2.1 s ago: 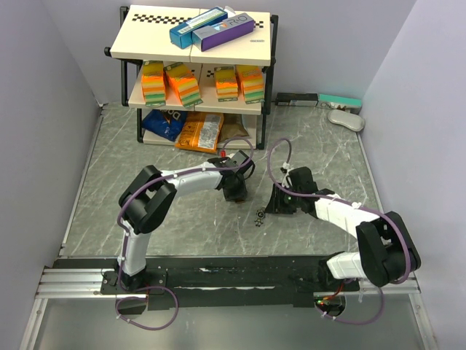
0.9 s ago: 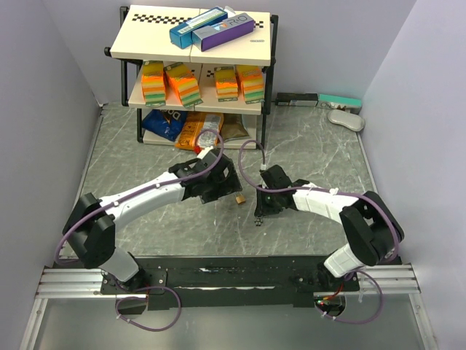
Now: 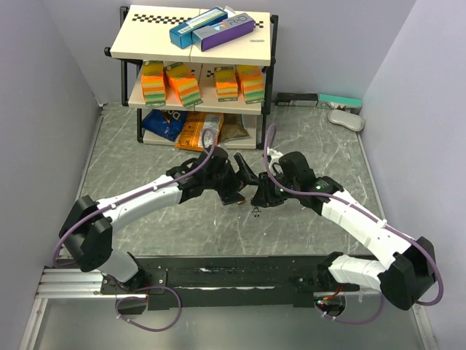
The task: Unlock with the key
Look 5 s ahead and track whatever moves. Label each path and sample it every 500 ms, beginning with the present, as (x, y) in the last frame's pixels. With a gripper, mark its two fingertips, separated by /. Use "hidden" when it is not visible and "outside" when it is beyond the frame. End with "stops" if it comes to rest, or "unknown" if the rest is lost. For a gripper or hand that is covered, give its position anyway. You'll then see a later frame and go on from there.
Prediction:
key with small figurine charm: (256, 208) (255, 207) (255, 205) (257, 208) (256, 199) (255, 183) (258, 190) (260, 190) (259, 191) (259, 193) (263, 196)
robot's left gripper: (245, 198)/(262, 183) (253, 203)/(268, 186) (261, 199)/(268, 189) (265, 195)/(265, 195) (262, 178)/(262, 178) (264, 172)/(264, 172) (271, 171)/(271, 171) (273, 170)/(273, 170) (273, 169)/(274, 169) (272, 172)/(277, 169) (255, 172)/(267, 164)
robot's right gripper: (253, 202)/(256, 201) (253, 201)/(256, 199) (251, 199)/(254, 198) (253, 202)/(256, 200) (253, 203)/(260, 199) (257, 189)/(265, 186) (255, 182)/(259, 180) (255, 182)/(257, 181) (256, 181)/(256, 181) (256, 186)/(256, 186) (258, 181)/(258, 181)

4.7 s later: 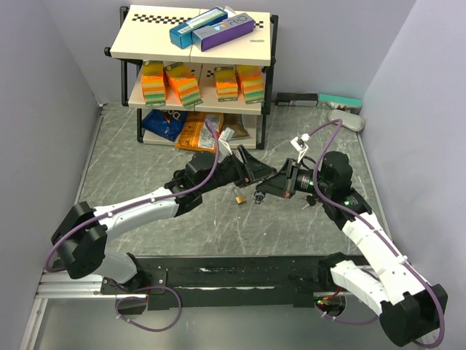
key with small figurine charm: (259, 194) (265, 197) (268, 198) (269, 199) (263, 191) (261, 190) (261, 191) (259, 189) (259, 186) (257, 182) (266, 181)
robot's left gripper: (267, 174)/(276, 169) (256, 174)/(267, 166) (264, 181)/(272, 175) (271, 178)/(271, 178) (267, 174)/(267, 174) (256, 168)/(256, 168) (256, 168)/(256, 168) (256, 168)/(256, 168) (257, 168)/(257, 168) (252, 170)/(260, 164) (252, 161)/(265, 154)
robot's right gripper: (257, 186)/(257, 186) (261, 188)/(261, 188) (263, 193)/(263, 193) (263, 195)/(263, 195) (262, 193)/(266, 190) (267, 182)/(272, 179) (255, 181)/(259, 178) (254, 176)/(256, 175) (254, 176)/(254, 176) (254, 176)/(254, 176) (260, 172)/(260, 172)

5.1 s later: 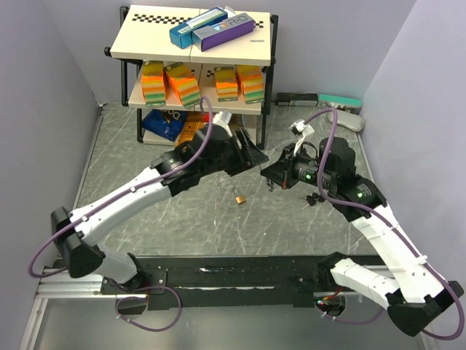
key with small figurine charm: (268, 181) (272, 182) (264, 182) hidden hidden (240, 190) (242, 196) (244, 195) (245, 195) (243, 192) (242, 191)
robot's left gripper: (254, 164)/(267, 158) (253, 172)/(266, 167) (260, 172)/(266, 169) (263, 170)/(264, 170) (255, 173)/(255, 173) (246, 172)/(246, 172) (246, 177)/(246, 177) (250, 177)/(250, 177) (252, 176)/(252, 176) (252, 174)/(252, 174) (248, 169)/(257, 171)
robot's right gripper: (262, 171)/(262, 171) (264, 173)/(264, 173) (262, 175)/(262, 175) (261, 174)/(261, 174) (252, 179)/(263, 171) (251, 179)/(258, 173) (247, 184)/(248, 181) (247, 186)/(248, 184) (245, 185)/(246, 184) stops

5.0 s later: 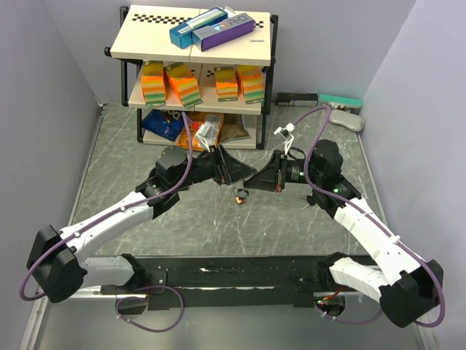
small brass padlock: (240, 198) (240, 198) (240, 198) (240, 198) (240, 198) (240, 198) (240, 198) (240, 198) (242, 198) (246, 199) (249, 200)
key with small figurine charm: (242, 191) (259, 186) (276, 191) (277, 192) (277, 192) (277, 192) (276, 193) (274, 197) (260, 214) (257, 214) (257, 218)
robot's left gripper: (248, 169)/(257, 171) (230, 171)/(245, 161) (236, 198)/(251, 193) (234, 205)/(246, 200) (235, 203)/(244, 200) (234, 203)/(244, 200) (233, 201)/(243, 199) (235, 200)/(241, 198) (242, 201)/(248, 198) (250, 202)/(255, 199) (248, 202)/(254, 199)
robot's right gripper: (244, 183)/(244, 183) (265, 181)/(265, 181) (277, 184)/(277, 184) (278, 184)/(278, 184) (277, 185)/(277, 185) (277, 185)/(277, 185) (276, 185)/(276, 185) (274, 188)/(274, 188) (260, 207)/(260, 207) (250, 207)/(250, 207) (255, 211)/(255, 211)

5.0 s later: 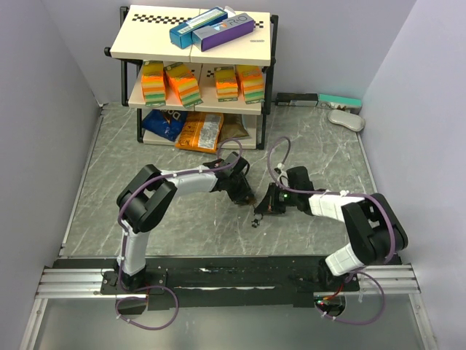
small brass padlock: (249, 200) (250, 200) (250, 200) (250, 200) (250, 200) (251, 200) (252, 200) (253, 198) (253, 197) (256, 195) (258, 183)
key with small figurine charm: (257, 218) (257, 220) (257, 219) (257, 218) (257, 219) (257, 218) (258, 217) (258, 214) (258, 212) (258, 210) (260, 199)
robot's left gripper: (248, 202)/(254, 199) (248, 202)/(254, 199) (248, 202)/(253, 199) (248, 202)/(254, 199) (249, 202)/(254, 199) (249, 202)/(254, 198) (250, 202)/(255, 198) (251, 200)/(257, 197) (253, 199)/(258, 195) (255, 196)/(259, 193) (258, 185)/(263, 182)
robot's right gripper: (255, 211)/(255, 211) (255, 212)/(255, 212) (254, 209)/(254, 209) (254, 211)/(254, 211) (252, 209)/(252, 209) (254, 209)/(254, 209) (254, 208)/(254, 208) (255, 205)/(255, 205) (255, 200)/(255, 200) (257, 198)/(257, 198) (260, 188)/(260, 188)

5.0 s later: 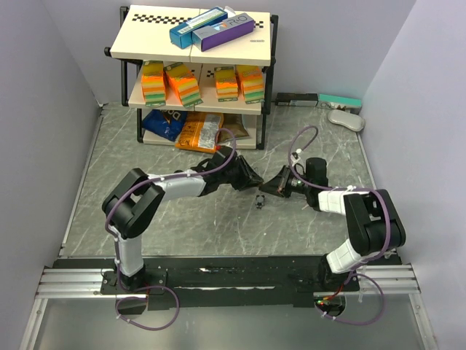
small brass padlock: (258, 183) hidden hidden (243, 186) (218, 197) (205, 215) (198, 210) (212, 193) (213, 184) (211, 177) (211, 177)
key with small figurine charm: (260, 199) (261, 190) (264, 185) (244, 195) (219, 207) (202, 227) (199, 223) (207, 211) (210, 203) (210, 196) (210, 196)
robot's left gripper: (258, 185)/(263, 181) (261, 179)/(265, 175) (263, 177)/(268, 174) (242, 186)/(248, 184) (215, 196)/(221, 194) (203, 215)/(210, 214) (194, 212)/(201, 211) (210, 194)/(217, 194) (210, 185)/(216, 186) (205, 179)/(219, 180) (207, 169)/(230, 169)
robot's right gripper: (260, 187)/(260, 187) (263, 181)/(263, 181) (267, 179)/(271, 180) (270, 181)/(277, 182) (271, 180)/(277, 182) (271, 182)/(278, 184) (272, 183)/(278, 184) (272, 183)/(279, 185) (273, 185)/(279, 186) (273, 184)/(281, 186) (276, 178)/(285, 180)

